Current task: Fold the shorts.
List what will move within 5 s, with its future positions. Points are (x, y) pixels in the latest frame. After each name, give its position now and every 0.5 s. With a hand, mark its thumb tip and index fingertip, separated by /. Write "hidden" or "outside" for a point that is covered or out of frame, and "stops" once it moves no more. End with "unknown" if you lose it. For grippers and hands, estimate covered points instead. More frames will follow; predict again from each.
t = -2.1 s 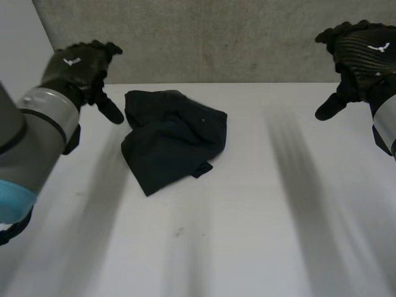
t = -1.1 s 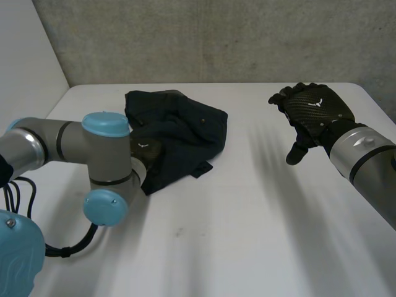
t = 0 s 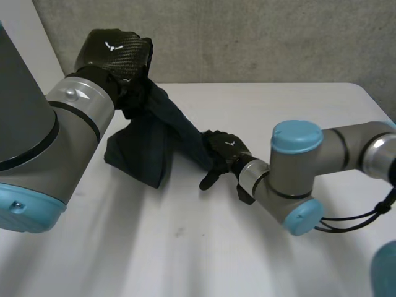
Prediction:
dark green shorts: (152, 135) (178, 130) (204, 143) (204, 151) (204, 156) (204, 157) (204, 153) (202, 152) (202, 151) (201, 152) (204, 157)
left robot hand: (135, 112)/(146, 93) (90, 114)/(104, 102) (69, 97)/(82, 69) (149, 73)/(152, 13) (142, 184)/(150, 142) (142, 233)/(150, 190) (144, 217)/(148, 185) (145, 210)/(149, 184) (139, 199)/(147, 179) (137, 200)/(145, 184) (116, 195)/(126, 181)
right robot hand: (203, 187)/(204, 144) (296, 77)/(278, 57) (326, 80)/(306, 50) (272, 100)/(257, 51) (291, 185)/(272, 148) (295, 206)/(274, 175) (293, 194)/(275, 174) (288, 184)/(272, 168) (285, 182)/(271, 166) (285, 183)/(271, 168) (298, 186)/(283, 172)

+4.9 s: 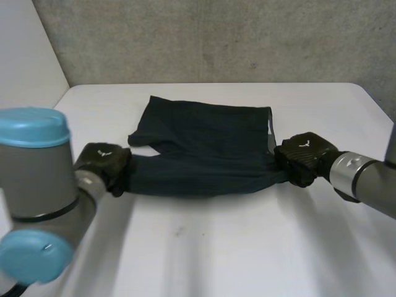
dark green shorts: (203, 150) (210, 188) (214, 188) (218, 182) (229, 182) (244, 185) (253, 187) (253, 187) (237, 185) (207, 182) (202, 199)
left robot hand: (118, 194)/(127, 179) (112, 201)/(125, 186) (128, 151)/(137, 134) (138, 152)/(148, 108) (137, 152)/(145, 96) (128, 152)/(134, 91) (126, 151)/(129, 88) (135, 161)/(140, 100) (133, 167)/(139, 106) (132, 164)/(137, 100) (156, 170)/(160, 110)
right robot hand: (293, 181)/(280, 168) (315, 205)/(299, 189) (301, 181)/(289, 166) (292, 204)/(277, 167) (256, 222)/(237, 182) (200, 235)/(178, 205) (204, 230)/(175, 198) (350, 209)/(336, 174) (287, 207)/(273, 187) (186, 210)/(167, 185) (231, 186)/(205, 135)

